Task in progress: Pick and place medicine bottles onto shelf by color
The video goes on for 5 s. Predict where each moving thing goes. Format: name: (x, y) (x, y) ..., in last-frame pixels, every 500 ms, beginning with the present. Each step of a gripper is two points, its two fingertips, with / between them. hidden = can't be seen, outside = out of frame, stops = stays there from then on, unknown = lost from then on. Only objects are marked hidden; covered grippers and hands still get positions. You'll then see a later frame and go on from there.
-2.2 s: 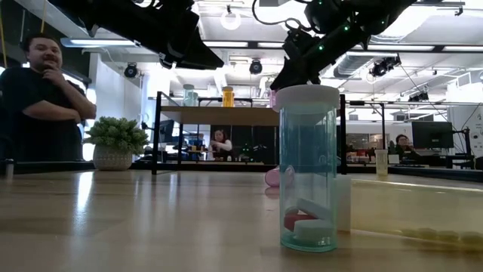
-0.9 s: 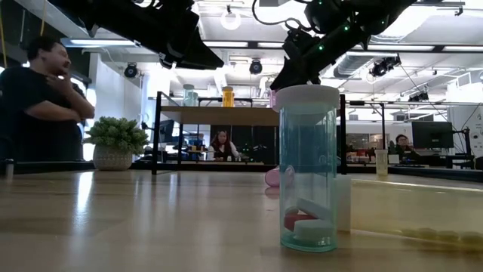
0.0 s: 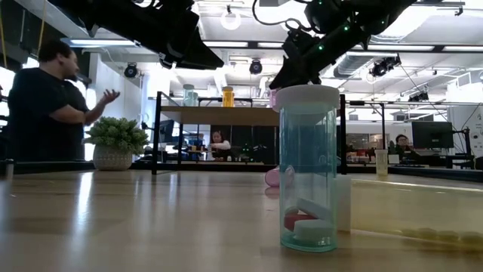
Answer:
robot's left gripper: (217, 67)/(223, 65) (217, 67)/(223, 65) (217, 67)/(223, 65) (211, 77)/(216, 76) (179, 79)/(182, 78) (171, 75)/(173, 73) stops
robot's right gripper: (270, 88)/(276, 92) (269, 87)/(276, 90) (267, 78)/(273, 83) (287, 43)/(292, 48) (322, 58)/(329, 60) (353, 100)/(362, 100) (373, 112)/(386, 115) (389, 130)/(404, 132) (386, 136)/(400, 139) (380, 134)/(394, 136) (374, 141)/(388, 143)

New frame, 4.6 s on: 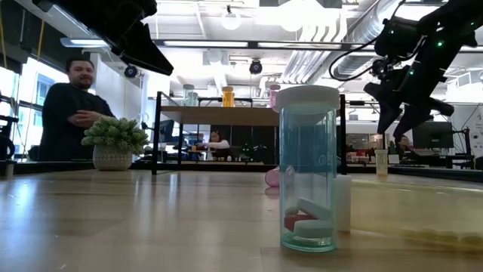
pale yellow medicine bottle: (382, 162) (382, 162) (382, 162) (382, 162) (381, 162) (380, 156) (371, 127) (359, 94) (342, 74) (321, 79) (313, 87)
robot's right gripper: (379, 134)/(393, 137) (376, 143)/(390, 145) (375, 149)/(389, 150) (371, 155)/(385, 155) (374, 154)/(381, 155) (372, 150)/(379, 151) (365, 115)/(372, 116) (359, 73)/(366, 74) (337, 66)/(342, 67) (313, 69)/(318, 71) (307, 85)/(312, 86)

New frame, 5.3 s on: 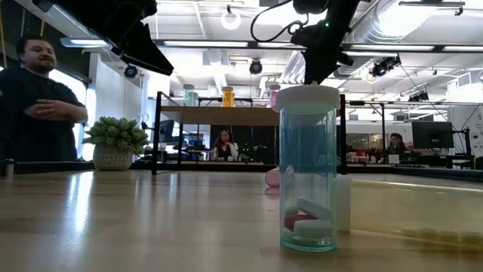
robot's left gripper: (171, 73)/(173, 70) (171, 73)/(173, 70) (171, 73)/(173, 70) (171, 73)/(173, 70) (171, 73)/(173, 70) (169, 77)/(169, 73) (146, 95)/(145, 88) (134, 91)/(129, 81) (124, 87)/(115, 75) (122, 85)/(111, 73) (122, 85)/(111, 73)
robot's right gripper: (307, 87)/(312, 88) (308, 91)/(313, 92) (308, 92)/(314, 93) (306, 91)/(314, 93) (306, 89)/(314, 90) (307, 67)/(314, 70) (311, 60)/(316, 65) (324, 69)/(332, 76) (329, 66)/(336, 79) (323, 31)/(323, 57) (363, 7)/(346, 43)

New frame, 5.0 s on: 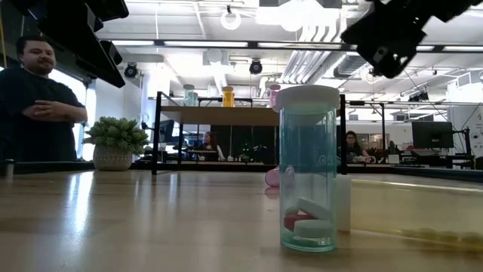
teal medicine bottle with pills: (308, 168) (308, 168) (308, 168) (308, 168) (308, 168) (308, 168) (308, 168) (308, 168) (303, 158) (294, 141) (260, 134)
robot's right gripper: (363, 7)/(346, 43) outside/(368, 27) outside/(335, 50) (422, 71)/(359, 99) (389, 156)/(338, 160) (350, 178)/(310, 178) (326, 166)/(294, 171) (320, 148)/(288, 160) (312, 182)/(287, 184) (307, 190)/(294, 189) (250, 142)/(250, 150)

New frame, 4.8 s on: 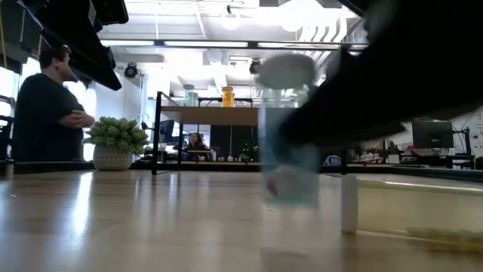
teal medicine bottle with pills: (288, 131) (218, 138) (171, 115) (177, 113) (178, 113) (177, 112) (176, 109) (173, 106) (169, 100) (167, 97) (167, 97)
robot's left gripper: (118, 88)/(108, 68) (132, 76)/(121, 55) (141, 75)/(125, 55) (151, 80)/(137, 63) (157, 77)/(146, 64) (168, 95)/(158, 85) (171, 97)/(161, 85) (178, 94)/(170, 81) (174, 97)/(165, 84) (173, 95)/(166, 86) (172, 94)/(167, 87)
robot's right gripper: (282, 152)/(275, 158) (213, 146)/(217, 155) (167, 120)/(173, 126) (173, 115)/(178, 120) (178, 118)/(183, 123) (175, 114)/(179, 119) (175, 114)/(179, 119) (170, 107)/(174, 112) (163, 97)/(167, 103) stops

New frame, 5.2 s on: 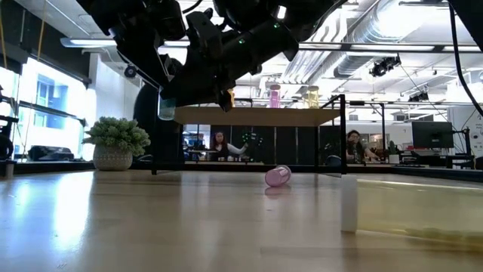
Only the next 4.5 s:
teal medicine bottle with pills: (167, 97) (168, 97) (168, 97) (171, 100) (173, 103) (173, 103) (173, 103) (178, 99) (183, 83) (183, 79)
robot's left gripper: (171, 94)/(167, 88) (172, 94)/(168, 88) (171, 94)/(168, 88) (173, 95)/(170, 90) (174, 98)/(172, 94) (175, 98)/(172, 94) (175, 98)/(173, 94) (176, 99)/(176, 95) (183, 73)/(184, 71) (180, 72)/(182, 71)
robot's right gripper: (163, 97)/(167, 103) (162, 95)/(168, 105) (170, 95)/(176, 111) (181, 89)/(187, 103) (206, 120)/(213, 129) (231, 139)/(238, 145) (254, 148)/(262, 149) (269, 127)/(275, 128) (270, 89)/(276, 93) (275, 89)/(281, 92)

